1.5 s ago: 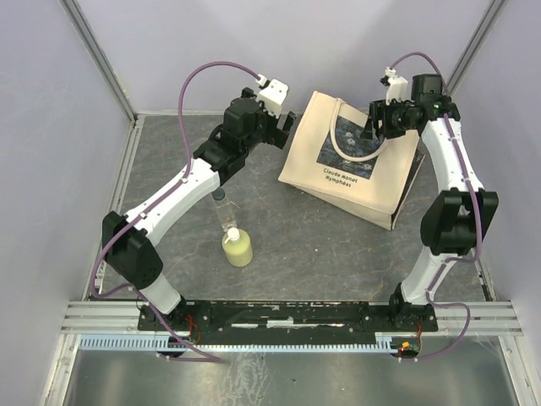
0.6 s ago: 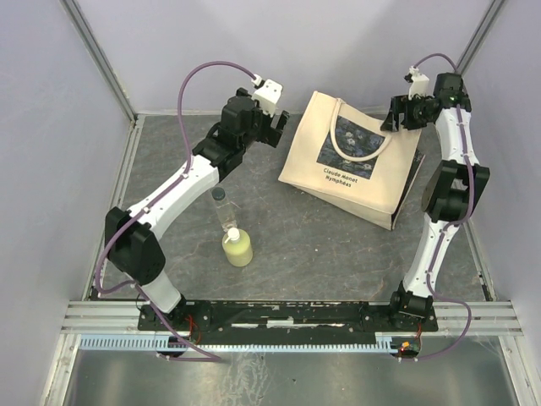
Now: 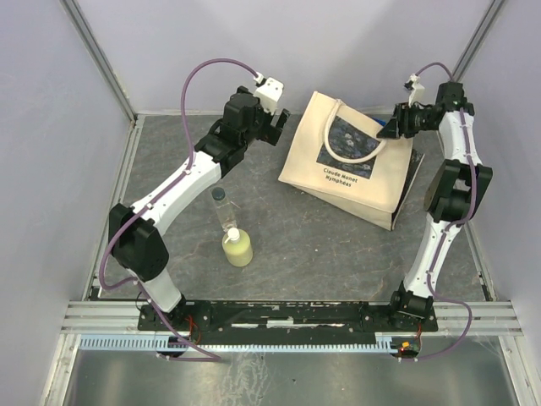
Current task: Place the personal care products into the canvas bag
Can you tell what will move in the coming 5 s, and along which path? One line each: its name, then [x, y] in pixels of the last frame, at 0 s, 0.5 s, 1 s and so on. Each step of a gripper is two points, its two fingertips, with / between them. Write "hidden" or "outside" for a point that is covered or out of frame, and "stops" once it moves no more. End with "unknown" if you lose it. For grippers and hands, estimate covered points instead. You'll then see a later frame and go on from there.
cream canvas tote bag: [352, 162] [351, 163] [350, 165] [342, 181] [334, 198] [326, 210] [321, 215] [330, 209] [337, 205] stops
robot's left gripper: [250, 109]/[278, 124] [251, 109]/[278, 125] [251, 105]/[278, 120] [267, 71]/[292, 84] [310, 102]/[321, 114] [318, 131]/[327, 142] [317, 132]/[326, 147] [315, 131]/[326, 145] [321, 127]/[340, 145] [344, 141]/[366, 163] [345, 151]/[369, 169]
robot's right gripper: [376, 136]/[384, 134] [371, 142]/[375, 141] [369, 138]/[369, 138] [346, 154]/[346, 154] [337, 183]/[337, 183] [304, 208]/[304, 208] [290, 223]/[294, 218] [307, 210]/[332, 192] [375, 161]/[409, 162] [404, 160]/[430, 174] [392, 161]/[414, 175]

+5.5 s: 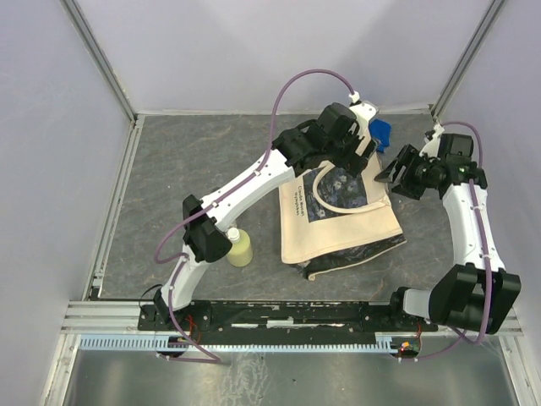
robot's left gripper: [339, 147]/[364, 165] [335, 140]/[361, 153] [348, 147]/[373, 157] [339, 157]/[364, 166] [336, 156]/[361, 164] [335, 157]/[359, 164] [329, 142]/[352, 146] [328, 143]/[350, 146] [337, 145]/[357, 150] [347, 149]/[366, 154] [355, 155]/[364, 157]
robot's right gripper: [376, 178]/[391, 188] [377, 188]/[377, 188] [355, 184]/[355, 184] [345, 186]/[345, 186] [337, 185]/[337, 185] [334, 185]/[334, 185] [334, 184]/[334, 184] [332, 185]/[332, 185] [336, 186]/[336, 186] stops

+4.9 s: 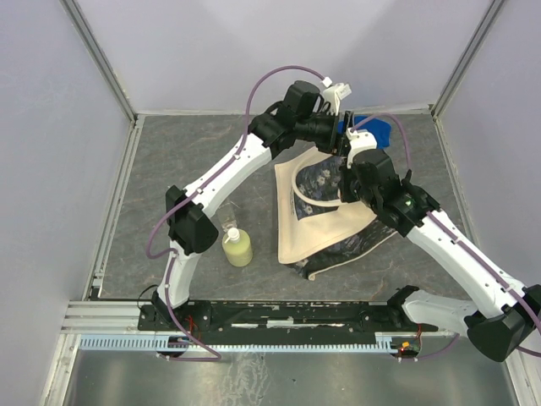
robot's left gripper: [352, 153]/[365, 157] [362, 163]/[362, 163] [356, 160]/[356, 160] [354, 158]/[354, 158] [348, 149]/[369, 153] [353, 166]/[374, 172] [327, 162]/[349, 166] [310, 145]/[332, 146] [306, 140]/[328, 141] stops
robot's right gripper: [338, 183]/[338, 183] [339, 182]/[339, 182] [350, 179]/[358, 178] [350, 179]/[382, 177] [387, 162]/[416, 171] [410, 166]/[428, 179] [398, 178]/[412, 192] [391, 185]/[404, 197] [372, 187]/[385, 196] [375, 189]/[390, 198] [385, 171]/[399, 182]

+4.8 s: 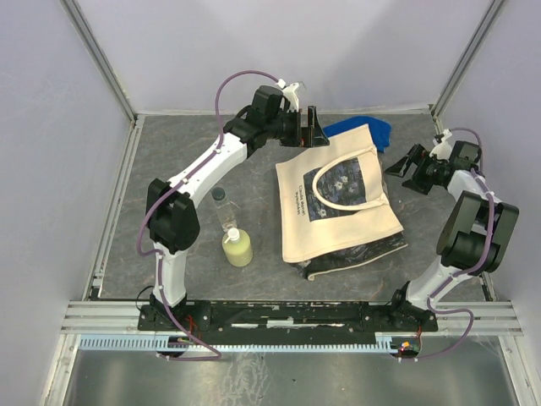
cream canvas tote bag: [340, 203] [340, 203] [340, 202] [343, 199] [343, 188] [339, 182] [333, 181] stops
robot's left gripper: [307, 143]/[328, 143] [307, 143]/[328, 144] [307, 143]/[328, 144] [307, 141]/[328, 142] [307, 137]/[328, 141] [277, 114]/[299, 120] [251, 136]/[277, 142] [199, 175]/[232, 175] [201, 208]/[231, 201] [207, 202]/[230, 195] [210, 202]/[226, 198]
robot's right gripper: [386, 172]/[401, 183] [376, 179]/[389, 190] [364, 183]/[366, 184] [366, 173]/[366, 173] [368, 149]/[368, 149] [370, 147]/[370, 147] [364, 142]/[364, 142] stops

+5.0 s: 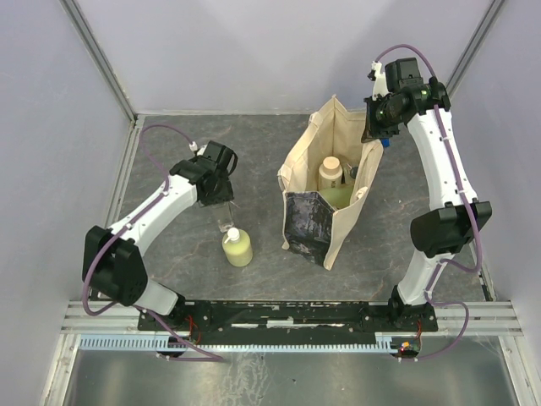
clear bottle with dark cap: [222, 211] [244, 107] [291, 104] [318, 141] [317, 162] [314, 169] [312, 173] [311, 175] stops
robot's left gripper: [210, 202]/[226, 198] [229, 101]/[246, 99] [277, 86]/[289, 89] [308, 127]/[320, 132] [312, 136]/[326, 144] [308, 145]/[322, 155] [306, 151]/[320, 160] [305, 159]/[324, 173] [290, 132]/[318, 145] [215, 189]/[249, 191] [211, 236]/[243, 237]
robot's right gripper: [363, 140]/[363, 140] [363, 140]/[363, 140] [363, 140]/[363, 140] [363, 141]/[363, 141] [365, 142]/[365, 142] [368, 142]/[368, 142] [370, 144]/[370, 144] [370, 145]/[370, 145] stops

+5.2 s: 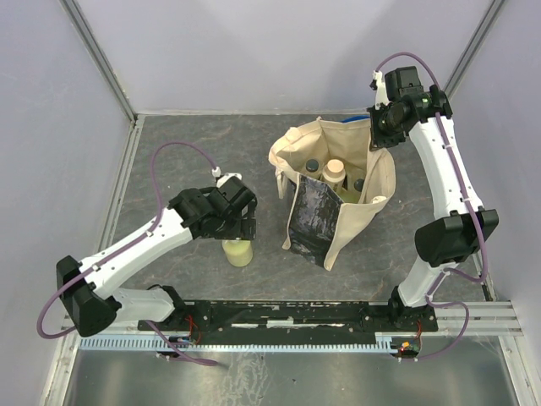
yellow-green pump bottle: [238, 248] [238, 248] [238, 238] [252, 192] [274, 154] [292, 141] [303, 159] [311, 176] [319, 190] [328, 188] [336, 189]
robot's left gripper: [217, 233]/[249, 234] [227, 237]/[238, 238] [228, 236]/[239, 236] [240, 176]/[252, 177] [248, 133]/[261, 136] [283, 119]/[294, 124] [302, 130]/[311, 135] [295, 165]/[303, 172] [314, 177]/[321, 185] [322, 176]/[328, 184] [337, 174]/[341, 182]

